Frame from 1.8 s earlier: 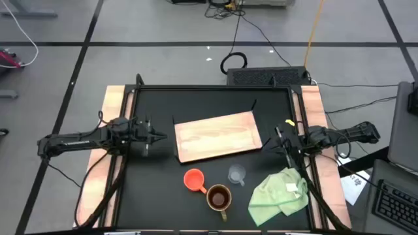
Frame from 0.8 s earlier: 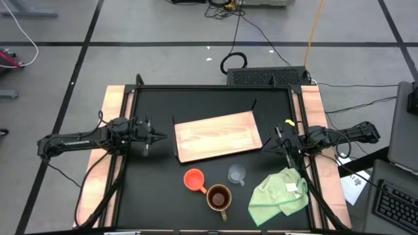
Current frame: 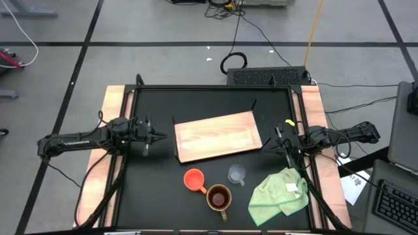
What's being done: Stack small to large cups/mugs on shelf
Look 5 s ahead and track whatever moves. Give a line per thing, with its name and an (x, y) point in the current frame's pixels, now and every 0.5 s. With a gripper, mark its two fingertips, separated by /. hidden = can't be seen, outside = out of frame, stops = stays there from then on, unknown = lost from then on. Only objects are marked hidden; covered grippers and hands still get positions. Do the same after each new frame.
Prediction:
right gripper: (265, 149)/(265, 151) (265, 149)/(265, 151) (265, 149)/(265, 151) (265, 149)/(265, 151) (265, 149)/(265, 151) (265, 149)/(265, 151) (265, 149)/(266, 151) (264, 149)/(264, 151) (261, 149)/(262, 151) (251, 152)/(252, 154) (240, 162)/(241, 164)

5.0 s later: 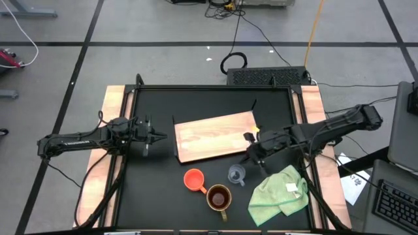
right gripper: (240, 162)/(241, 164) (237, 164)/(240, 166) (235, 165)/(239, 169) (233, 166)/(239, 171) (232, 166)/(239, 172) (233, 165)/(240, 172) (234, 164)/(240, 172) (234, 165)/(240, 173) (234, 167)/(240, 174) (237, 169)/(240, 173) (238, 169)/(240, 172)

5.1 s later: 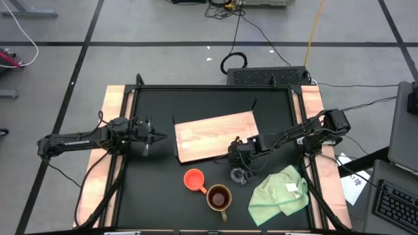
small clear plastic cup: (238, 175) (238, 175) (237, 174) (236, 173) (237, 170) (236, 166) (230, 158) (221, 153) (213, 145) (208, 139) (209, 137)
right gripper: (238, 169)/(240, 172) (238, 169)/(240, 172) (237, 168)/(239, 171) (236, 166)/(238, 169) (237, 164)/(239, 168) (236, 160)/(238, 163) (231, 152)/(232, 155) (222, 147)/(223, 150) (214, 139)/(215, 142) (209, 132)/(210, 136) (210, 130)/(211, 134)

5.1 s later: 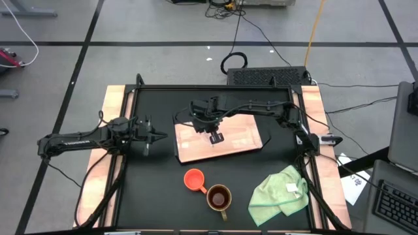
right gripper: (210, 131)/(211, 134) (214, 133)/(214, 136) (215, 133)/(216, 136) (215, 135)/(216, 139) (216, 136)/(216, 139) (214, 134)/(216, 141) (214, 132)/(216, 141) (215, 130)/(217, 139) (215, 130)/(218, 139) (218, 128)/(220, 136) (221, 125)/(223, 133)

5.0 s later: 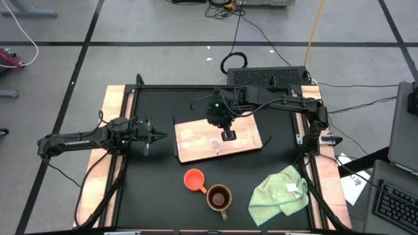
left gripper: (168, 136)/(168, 134) (168, 136)/(168, 134) (168, 136)/(168, 134) (168, 136)/(168, 134) (167, 133)/(167, 131) (166, 126)/(166, 124) (182, 121)/(182, 119) (200, 121)/(200, 119) (208, 126)/(208, 124) (211, 126)/(211, 124) (213, 130)/(213, 128)
right gripper: (221, 125)/(223, 133) (232, 125)/(234, 134) (248, 129)/(249, 134) (260, 141)/(260, 144) (266, 146)/(266, 148) (267, 147)/(268, 149) (267, 147)/(268, 149) (268, 146)/(268, 148) (269, 145)/(269, 147) (274, 143)/(275, 145) (271, 145)/(271, 147)

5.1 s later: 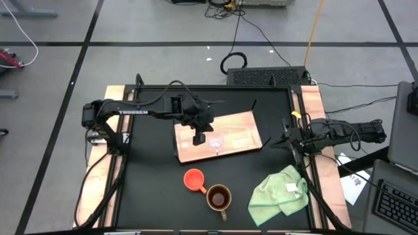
small clear plastic cup: (215, 143) (215, 143) (215, 143) (215, 143) (215, 143) (215, 143) (215, 143) (213, 144) (212, 145) (208, 144) (204, 141)
left gripper: (213, 131)/(213, 129) (217, 133)/(218, 129) (216, 138)/(218, 130) (214, 138)/(215, 130) (213, 139)/(214, 130) (212, 141)/(212, 133) (211, 142)/(212, 134) (211, 141)/(211, 136) (210, 141)/(211, 137) (207, 139)/(207, 136) (203, 136)/(203, 134)

